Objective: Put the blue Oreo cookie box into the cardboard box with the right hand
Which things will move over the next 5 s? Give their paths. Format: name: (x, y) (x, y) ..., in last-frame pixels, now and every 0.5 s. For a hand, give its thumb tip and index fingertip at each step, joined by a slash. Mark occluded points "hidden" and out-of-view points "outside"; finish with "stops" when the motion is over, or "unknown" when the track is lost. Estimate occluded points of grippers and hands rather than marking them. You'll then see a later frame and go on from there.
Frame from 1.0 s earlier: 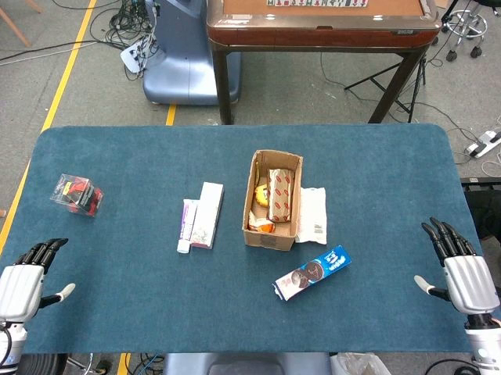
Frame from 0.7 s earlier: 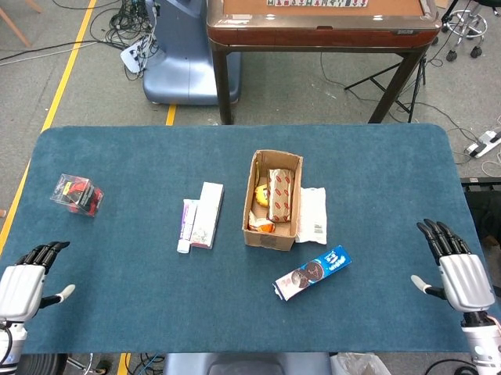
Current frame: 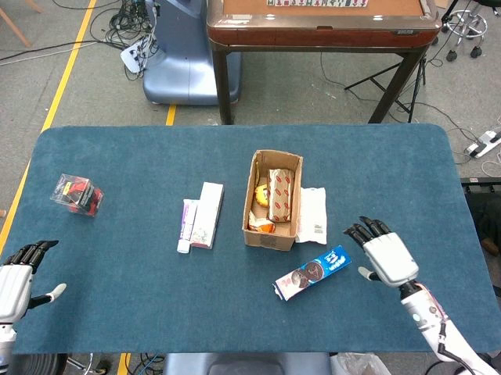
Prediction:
blue Oreo cookie box: (312, 273) (312, 273) (312, 273) (312, 272) (312, 267) (319, 252) (327, 216) (332, 193) (313, 191) (301, 194) (284, 190)
left robot hand: (65, 285)/(58, 242) (53, 280)/(42, 237) (50, 280)/(39, 239) (47, 279)/(36, 240) (47, 278)/(36, 240) (52, 280)/(43, 242) (54, 280)/(45, 242) (54, 280)/(45, 242) (52, 280)/(41, 241) stops
right robot hand: (360, 269)/(344, 232) (333, 284)/(312, 251) (328, 285)/(306, 253) (324, 280)/(308, 255) (328, 276)/(311, 251) (338, 260)/(317, 232) (345, 226)/(323, 198) (349, 200)/(328, 172) (328, 197)/(307, 170) (315, 201)/(295, 175) (300, 199)/(278, 171)

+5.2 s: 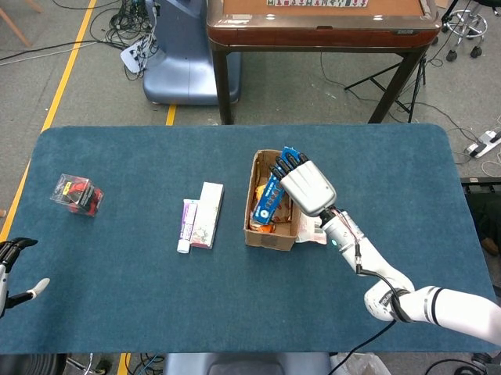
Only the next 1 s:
left robot hand: (49, 280)/(38, 241) (49, 280)/(38, 241) (58, 283)/(50, 245)
right robot hand: (293, 197)/(271, 168) (312, 203)/(289, 165) (395, 230)/(384, 184)

